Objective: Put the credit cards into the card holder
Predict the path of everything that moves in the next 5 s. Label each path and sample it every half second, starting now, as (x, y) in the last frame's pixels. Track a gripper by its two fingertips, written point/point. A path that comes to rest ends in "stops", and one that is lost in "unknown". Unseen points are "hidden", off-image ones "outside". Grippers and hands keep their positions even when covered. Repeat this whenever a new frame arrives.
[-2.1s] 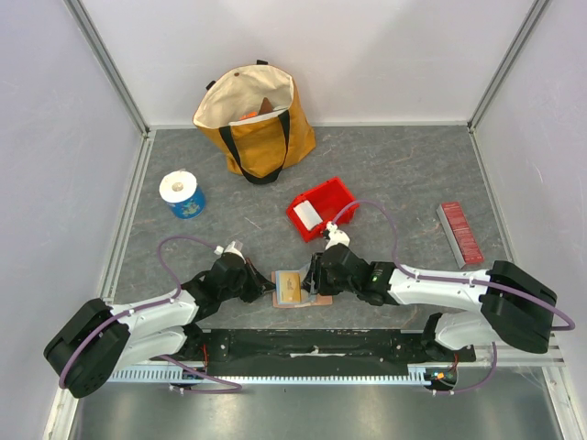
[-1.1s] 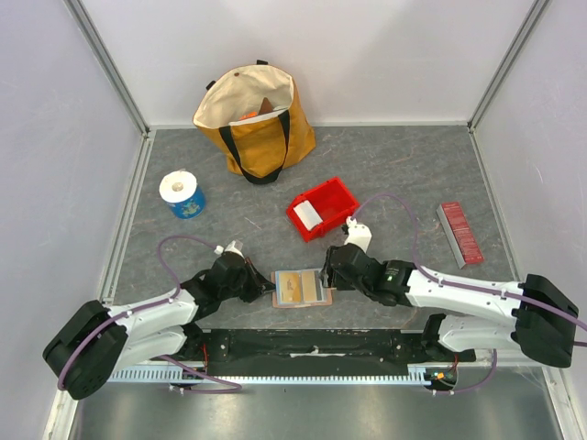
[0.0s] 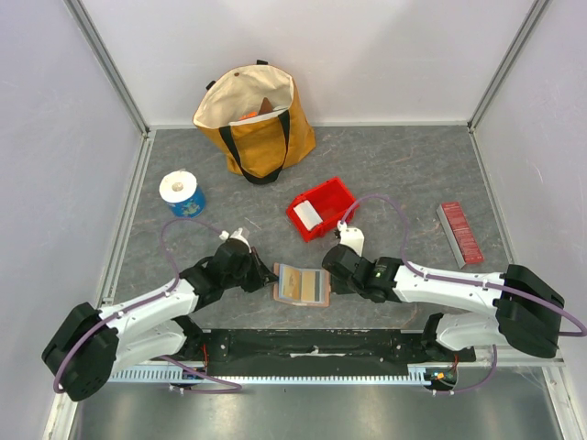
tan leather card holder: (302, 285) (306, 284) (310, 285) (312, 287) (314, 289) (312, 288) (312, 288) (314, 288) (313, 287) (315, 288) (318, 287)
robot's left gripper: (278, 279)/(278, 279) (286, 272)/(286, 272) (301, 279)/(305, 279) (313, 292)/(320, 292) (318, 294)/(319, 294) (310, 287)/(311, 287) (303, 280)/(305, 280) (307, 281)/(308, 281) (309, 286)/(311, 286) (312, 292)/(313, 292) (315, 292)/(315, 292)
robot's right gripper: (332, 282)/(332, 282) (329, 284)/(329, 284) (330, 284)/(330, 284) (332, 281)/(332, 281) (328, 284)/(328, 284) (319, 277)/(325, 277) (340, 275)/(343, 275) (343, 278)/(343, 278) (336, 282)/(336, 282) stops

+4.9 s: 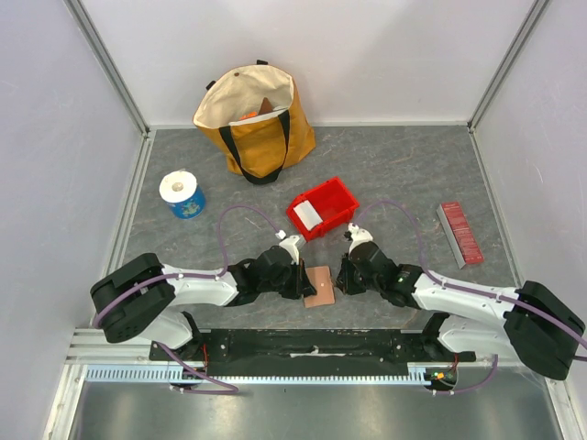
robot's right gripper: (335, 283)/(335, 283) (336, 274)/(336, 274) (331, 279)/(331, 279) (329, 281)/(329, 281) (327, 280)/(329, 279) (325, 279)/(328, 278) (324, 278)/(328, 277) (322, 277)/(325, 276) (324, 270)/(329, 268) (333, 277)/(337, 276) (327, 280)/(331, 279)

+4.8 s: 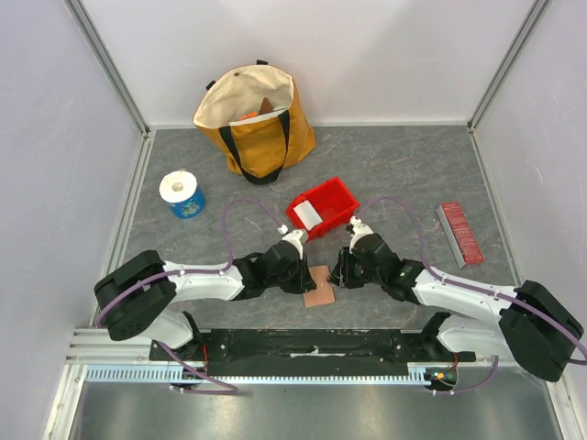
robot's right gripper: (328, 279)/(333, 278) (326, 281)/(329, 280) (325, 282)/(327, 282) (323, 281)/(326, 281) (323, 281)/(325, 281) (323, 281)/(324, 281) (323, 281)/(323, 281) (319, 277)/(319, 277) (319, 278)/(319, 278) (322, 286)/(323, 285) (323, 290)/(325, 289)

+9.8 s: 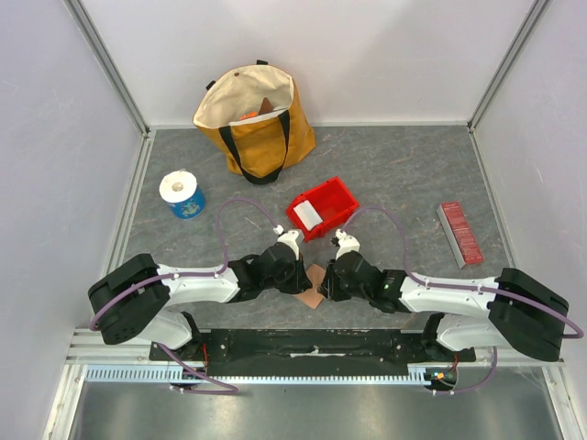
robot's left gripper: (310, 285)/(311, 285) (310, 286)/(312, 286) (310, 287)/(311, 287) (297, 290)/(307, 290) (293, 286)/(308, 287) (302, 290)/(312, 291) (302, 296)/(313, 296) (310, 285)/(313, 286) (315, 289)/(315, 289) stops
robot's right gripper: (319, 289)/(321, 289) (319, 288)/(321, 288) (317, 287)/(319, 286) (319, 284)/(323, 284) (332, 285)/(345, 285) (322, 281)/(335, 282) (323, 273)/(336, 273) (334, 276)/(344, 276) (333, 280)/(339, 280) (330, 283)/(333, 283) (328, 283)/(330, 283)

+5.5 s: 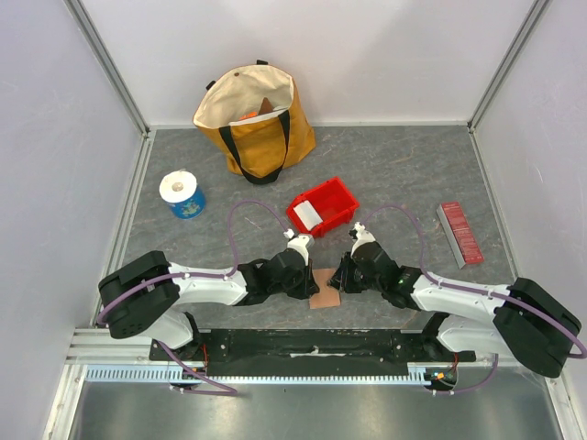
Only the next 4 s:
robot's left gripper: (318, 289)/(318, 289) (319, 289)/(319, 289) (319, 289)/(319, 289) (319, 289)/(319, 289) (317, 289)/(317, 289) (316, 289)/(316, 289) (315, 288)/(316, 288) (292, 276)/(315, 278) (237, 247)/(261, 237)
robot's right gripper: (329, 283)/(329, 283) (328, 284)/(328, 284) (328, 284)/(328, 284) (328, 288)/(329, 288) (325, 285)/(325, 285) (323, 283)/(323, 283) (320, 283)/(323, 282) (328, 262)/(353, 260) (381, 227)/(409, 235)

